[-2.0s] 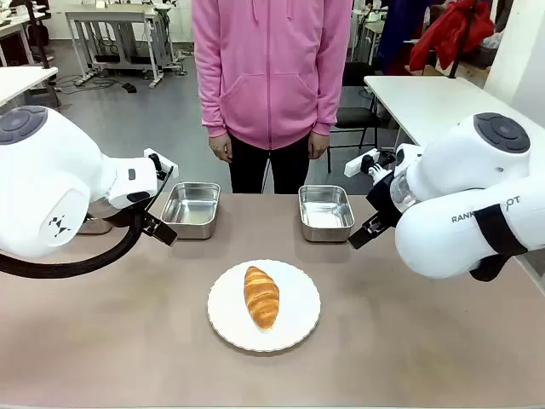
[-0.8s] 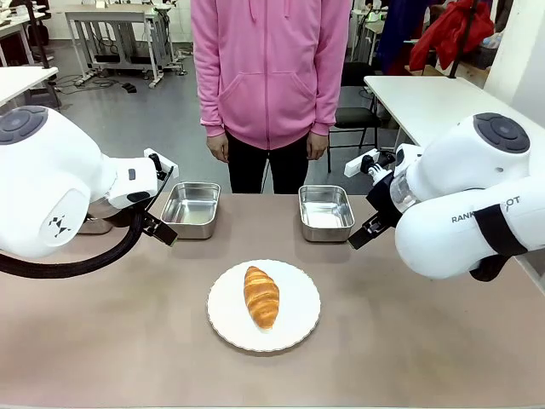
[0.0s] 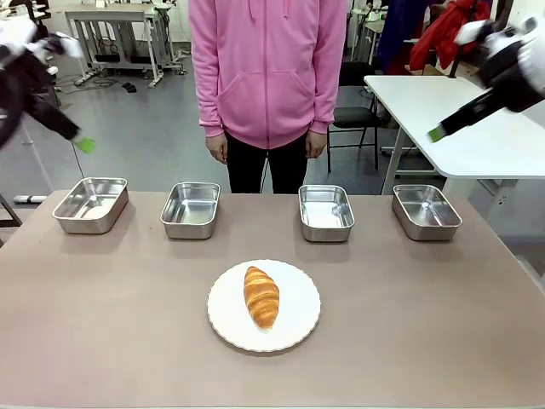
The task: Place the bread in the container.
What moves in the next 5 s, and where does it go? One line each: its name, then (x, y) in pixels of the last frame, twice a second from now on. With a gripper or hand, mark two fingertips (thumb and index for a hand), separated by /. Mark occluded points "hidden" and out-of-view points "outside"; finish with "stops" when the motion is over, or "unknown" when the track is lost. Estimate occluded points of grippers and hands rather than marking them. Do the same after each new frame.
robot's left gripper: (79, 147)/(65, 133) (14, 148)/(17, 130) (14, 152)/(17, 133) outside outside outside stops
robot's right gripper: (466, 122)/(439, 134) (491, 124)/(475, 132) (494, 124)/(477, 133) (531, 115)/(519, 124) (541, 98)/(529, 109) (543, 90)/(532, 102) stops

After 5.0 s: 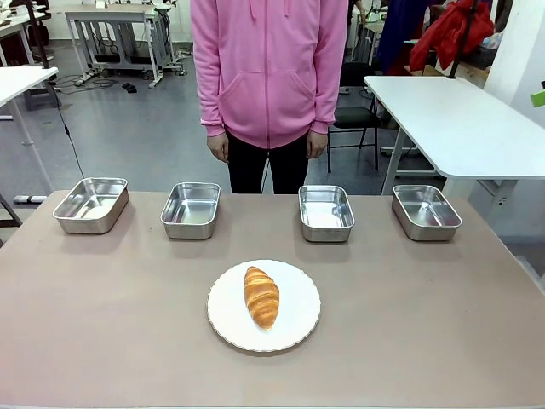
hand on the left: (227, 158)/(227, 163) (227, 158)/(227, 163) (227, 159)/(228, 165) (225, 157)/(226, 162) (227, 156)/(227, 161) (227, 157)/(227, 162) (227, 157)/(227, 163) (227, 158)/(227, 163) (227, 158)/(227, 163) (224, 160)/(224, 166) (215, 168)/(212, 178)

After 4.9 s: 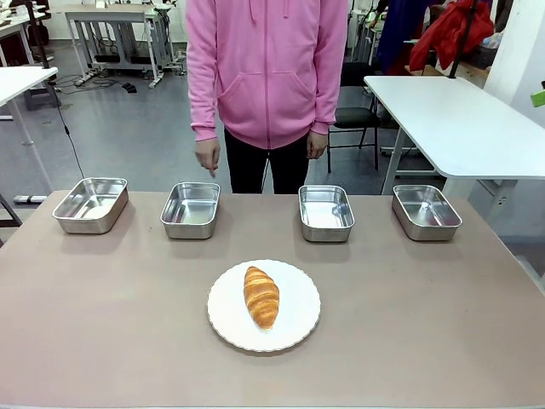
hand on the left: (216, 167)/(214, 177) (210, 171)/(205, 180) (206, 173)/(199, 182) stops
hand on the right: (307, 155)/(309, 158) (324, 154)/(325, 158) (342, 155)/(341, 159) (349, 158)/(347, 162) (341, 157)/(340, 161) (335, 156)/(334, 160) (328, 154)/(328, 158) (321, 154)/(321, 158) (311, 155)/(311, 159) stops
robot's left gripper: outside outside outside outside outside (92, 85)/(79, 80) (205, 151)/(173, 150) (244, 216)/(205, 216) (245, 207)/(206, 208) (268, 233)/(227, 233) (283, 266)/(241, 270)

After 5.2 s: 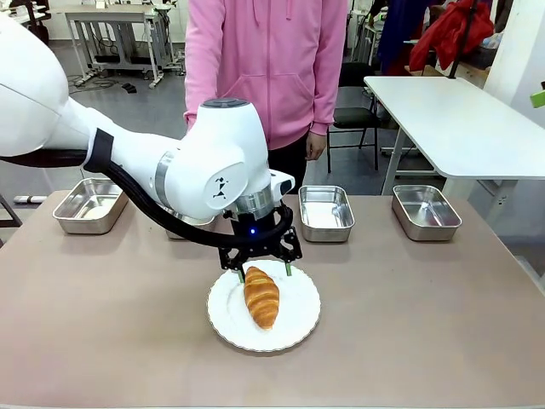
croissant: (261, 297) (261, 297) (261, 297) (261, 297) (261, 297) (262, 297) (246, 270) (205, 215) (180, 195) (183, 197) (185, 197)
robot's left gripper: (288, 275)/(245, 279) (290, 290)/(246, 295) (283, 296)/(240, 300) (281, 297)/(239, 300) (274, 300)/(248, 302) (274, 300)/(253, 302) (269, 289)/(250, 290) (214, 212)/(196, 211) (194, 199)/(179, 198) (199, 199)/(185, 198) (200, 200)/(185, 199)

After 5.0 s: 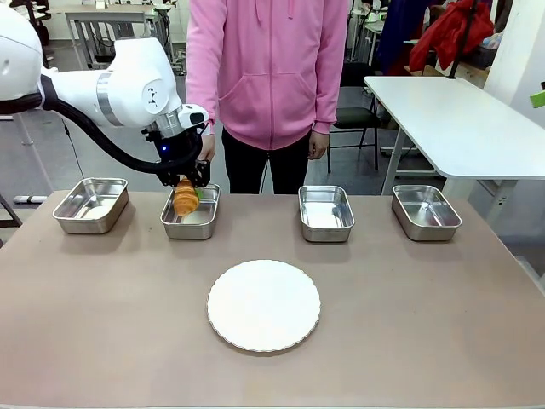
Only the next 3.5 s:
croissant: (185, 197) (186, 197) (192, 201) (194, 210) stops
hand on the left: (204, 171)/(198, 181) (204, 171)/(198, 181) (204, 171)/(198, 181) (204, 171)/(198, 181) (204, 171)/(198, 179) (213, 161)/(209, 168) (225, 155)/(224, 160) (227, 154)/(225, 158)
robot's left gripper: (200, 200)/(185, 199) (201, 199)/(185, 199) (207, 198)/(183, 197) (210, 197)/(181, 196) (210, 197)/(181, 196) (210, 197)/(181, 196) (221, 180)/(187, 178) (189, 221)/(149, 215)

